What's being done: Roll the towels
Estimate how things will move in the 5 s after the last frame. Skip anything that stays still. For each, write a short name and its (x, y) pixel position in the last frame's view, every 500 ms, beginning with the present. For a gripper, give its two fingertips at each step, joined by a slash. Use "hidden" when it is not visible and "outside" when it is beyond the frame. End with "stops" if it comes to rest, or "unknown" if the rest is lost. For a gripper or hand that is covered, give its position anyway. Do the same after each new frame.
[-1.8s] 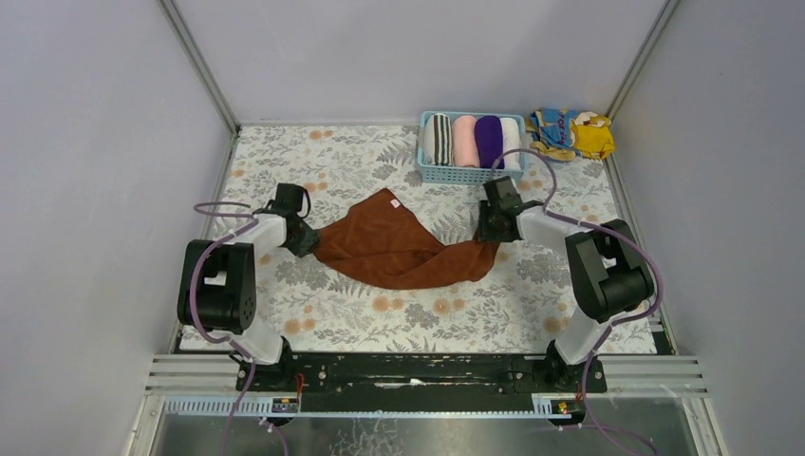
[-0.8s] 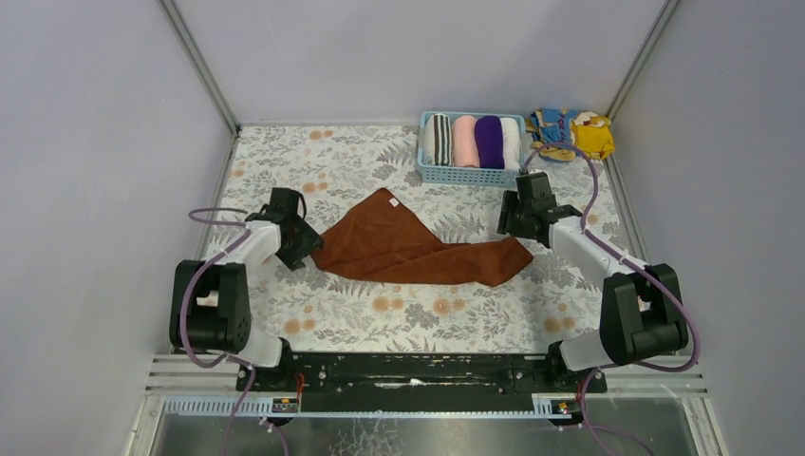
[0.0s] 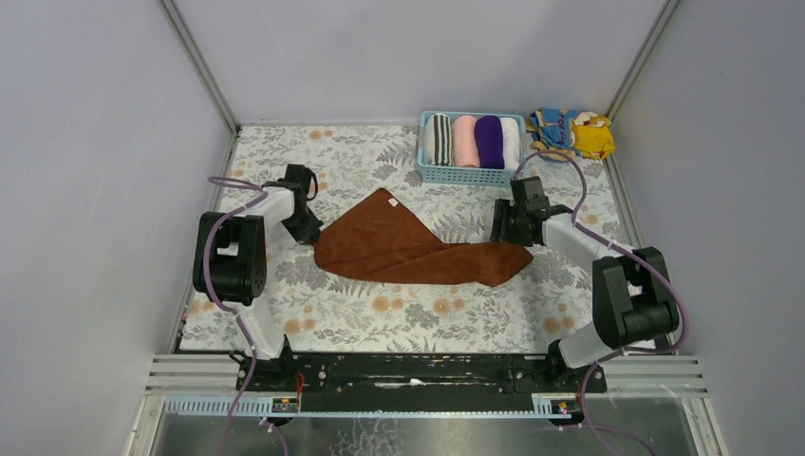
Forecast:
brown towel: (406, 248) (405, 251) (398, 227) (393, 231) (393, 236) (399, 243) (405, 251) stops
left gripper: (321, 237)/(314, 243) (308, 244)/(303, 248) (300, 196)/(296, 200) (301, 245)/(297, 248) (301, 262)/(297, 266) (298, 257)/(295, 262) (300, 259)/(298, 264) stops
right gripper: (491, 241)/(509, 243) (483, 231)/(502, 236) (490, 194)/(496, 197) (501, 215)/(499, 233) (499, 220)/(495, 246) (485, 228)/(482, 253) (478, 223)/(477, 244) (471, 217)/(494, 224) (467, 216)/(498, 228) stops

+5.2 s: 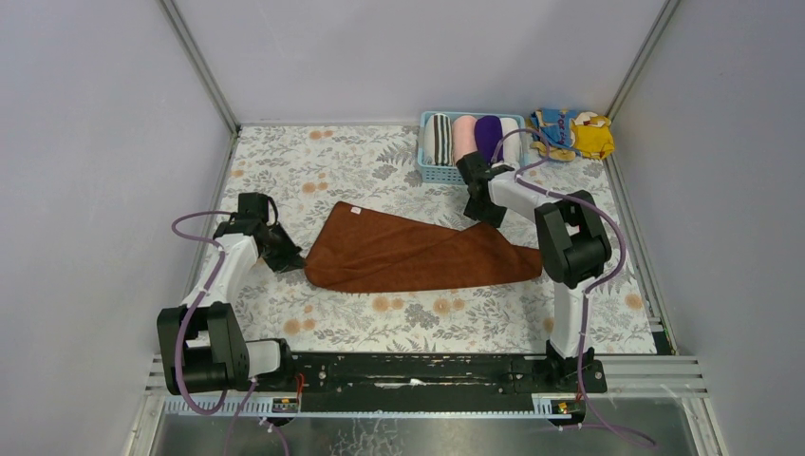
brown towel: (406, 253) (406, 253) (425, 235) (424, 188) (418, 221) (420, 252) (418, 245) (418, 237) (418, 231) (418, 225) (419, 260)
left gripper: (306, 262)/(303, 267) (306, 262)/(303, 267) (299, 228)/(297, 233) (284, 172)/(282, 177) (296, 239)/(294, 244) (304, 277)/(302, 282) (302, 251)/(300, 256) (290, 230)/(287, 236) (274, 214)/(272, 219) (258, 197)/(256, 202) (283, 218)/(280, 222)
right gripper: (465, 214)/(497, 228) (471, 217)/(489, 225) (496, 194)/(501, 197) (531, 161)/(532, 166) (539, 230)/(538, 237) (534, 273)/(533, 279) (527, 246)/(526, 253) (540, 223)/(540, 229) (561, 205)/(560, 211) (582, 186)/(581, 193) (558, 201)/(559, 206)

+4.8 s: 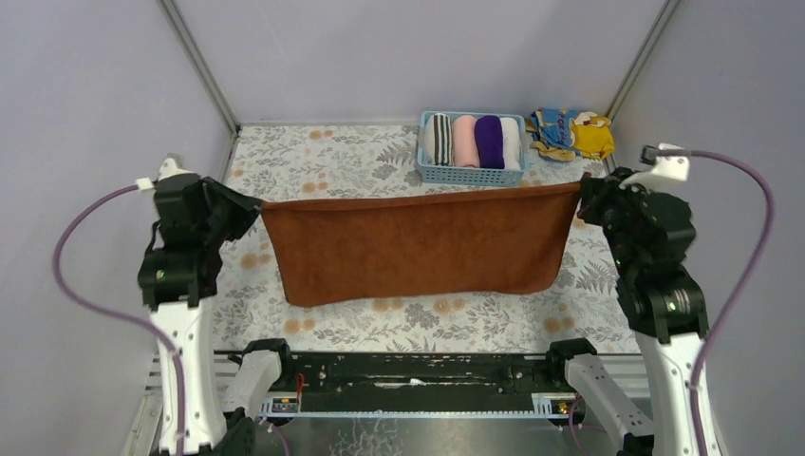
brown towel: (418, 246) (421, 282) (421, 255) stops
left gripper: (264, 203)/(262, 208) (310, 240)/(307, 244) (319, 195)/(306, 211) (320, 217)/(303, 240) (321, 239)/(302, 264) (322, 261)/(301, 287) (330, 215)/(308, 227) (326, 199)/(308, 202) (333, 205)/(318, 206) stops
right gripper: (582, 180)/(581, 186) (521, 231)/(525, 235) (515, 195)/(529, 203) (513, 217)/(529, 225) (512, 236)/(530, 245) (511, 256)/(532, 265) (507, 231)/(526, 234) (501, 226)/(521, 229) (501, 224)/(522, 228) (509, 216)/(526, 220) (520, 219)/(530, 221)

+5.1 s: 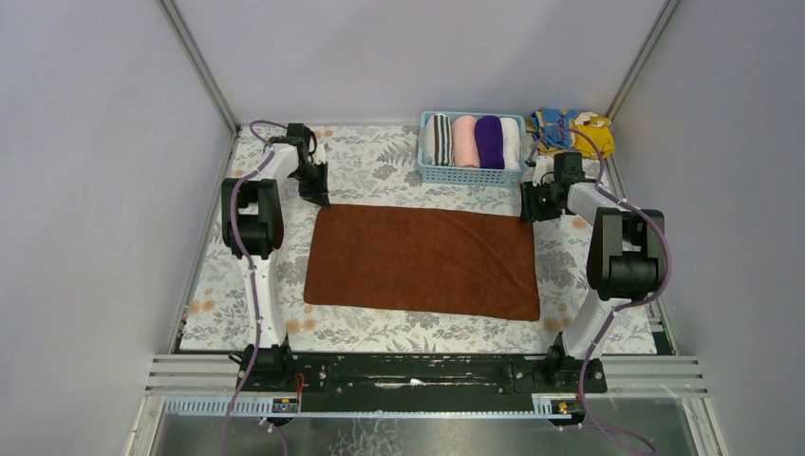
brown towel: (423, 261) (423, 261) (421, 258) (419, 252) (423, 232) (423, 229) (423, 242) (423, 249) stops
left gripper: (328, 204)/(323, 205) (327, 204)/(322, 205) (325, 201)/(320, 202) (321, 196)/(316, 197) (318, 179)/(313, 180) (315, 185)/(310, 187) (309, 216)/(305, 219) (310, 245)/(306, 249) (313, 249)/(309, 253) (316, 248)/(311, 252) (318, 244)/(296, 257)
right gripper: (522, 219)/(531, 222) (523, 219)/(530, 222) (526, 214)/(531, 216) (528, 206)/(533, 210) (532, 185)/(536, 189) (533, 191)/(537, 195) (538, 218)/(541, 223) (537, 244)/(540, 249) (537, 252)/(540, 257) (537, 257)/(540, 262) (538, 247)/(537, 267)

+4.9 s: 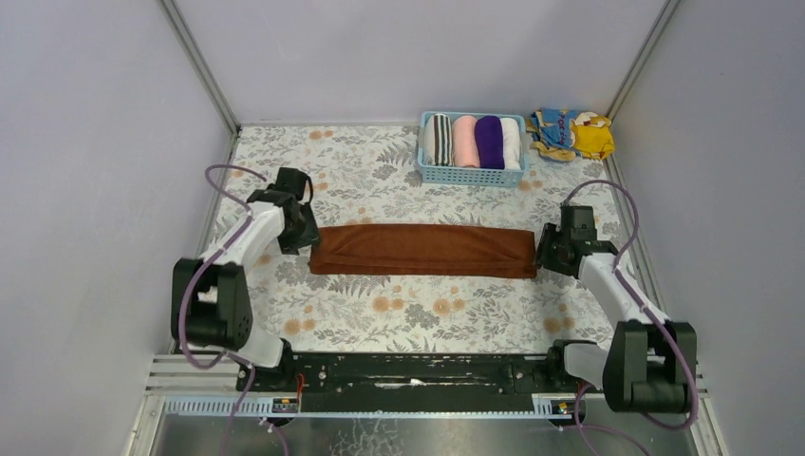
left gripper: (318, 243)/(297, 254) (317, 248)/(291, 274) (313, 259)/(303, 286) (313, 260)/(305, 283) (313, 260)/(306, 281) stops
right gripper: (540, 247)/(537, 267) (530, 251)/(538, 266) (526, 257)/(541, 268) (528, 257)/(541, 270) (530, 258)/(541, 272) (531, 259)/(540, 275) (531, 261)/(540, 278) (533, 266)/(538, 278) stops

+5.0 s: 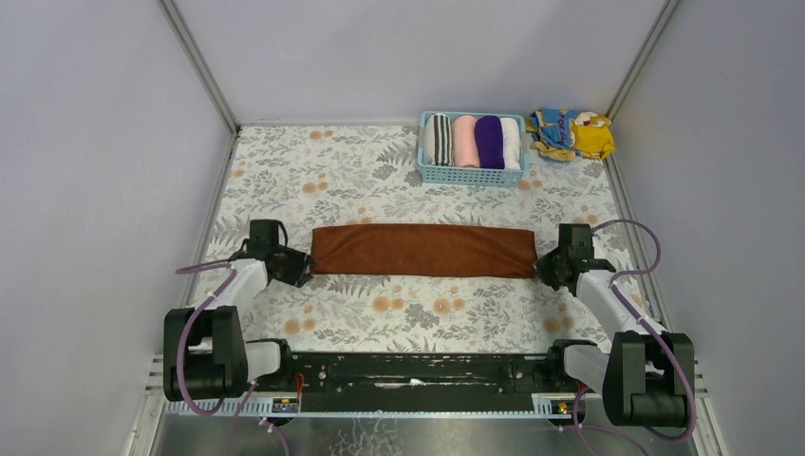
left gripper: (313, 262)/(309, 278) (309, 256)/(307, 261) (305, 210)/(303, 215) (311, 188)/(309, 193) (317, 201)/(315, 206) (314, 228)/(311, 233) (311, 246)/(309, 251) (309, 255)/(307, 260) (308, 263)/(306, 268) (308, 267)/(306, 274) (308, 271)/(306, 281)
right gripper: (535, 266)/(538, 276) (536, 259)/(538, 264) (539, 223)/(542, 228) (537, 196)/(539, 201) (532, 205)/(534, 210) (535, 235)/(537, 240) (535, 254)/(538, 259) (536, 259)/(538, 264) stops

